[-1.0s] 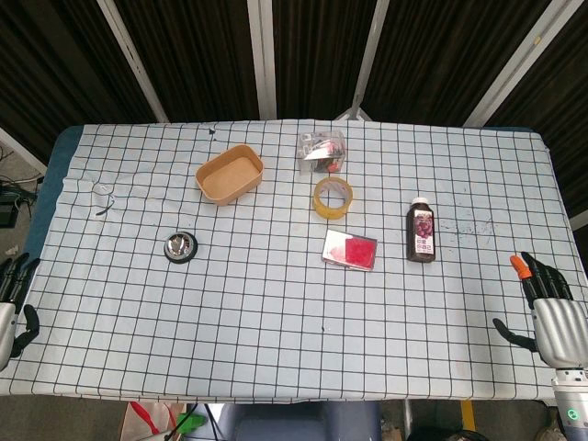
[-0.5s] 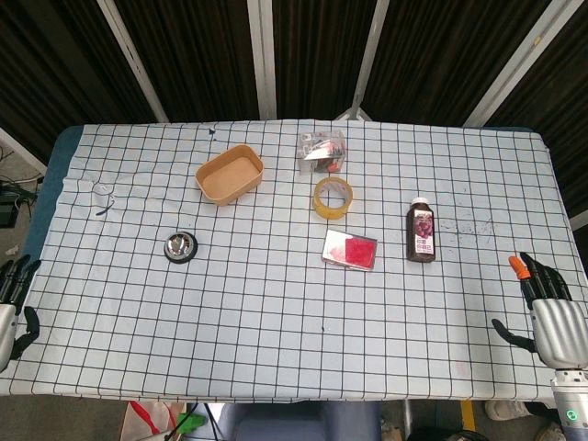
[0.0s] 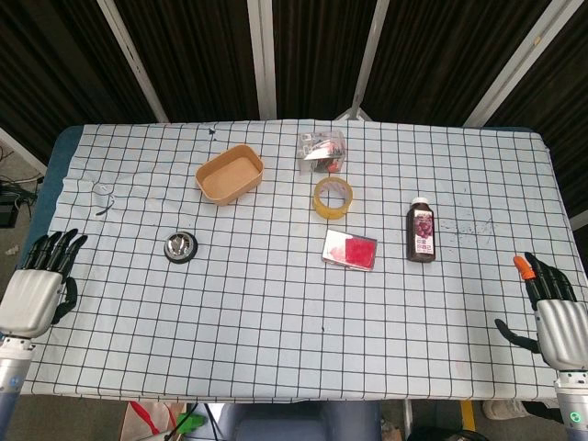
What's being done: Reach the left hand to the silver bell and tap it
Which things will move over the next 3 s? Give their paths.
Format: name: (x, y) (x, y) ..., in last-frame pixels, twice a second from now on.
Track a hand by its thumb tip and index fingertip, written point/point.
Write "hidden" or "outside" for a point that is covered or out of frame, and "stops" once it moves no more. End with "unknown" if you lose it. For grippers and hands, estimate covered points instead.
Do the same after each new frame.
left robot hand: (70, 278)/(85, 237) (114, 245)/(130, 210) (156, 242)/(171, 212) (177, 249)/(191, 222) (175, 254)/(191, 228) (107, 265)/(122, 225) (26, 294)/(35, 248)

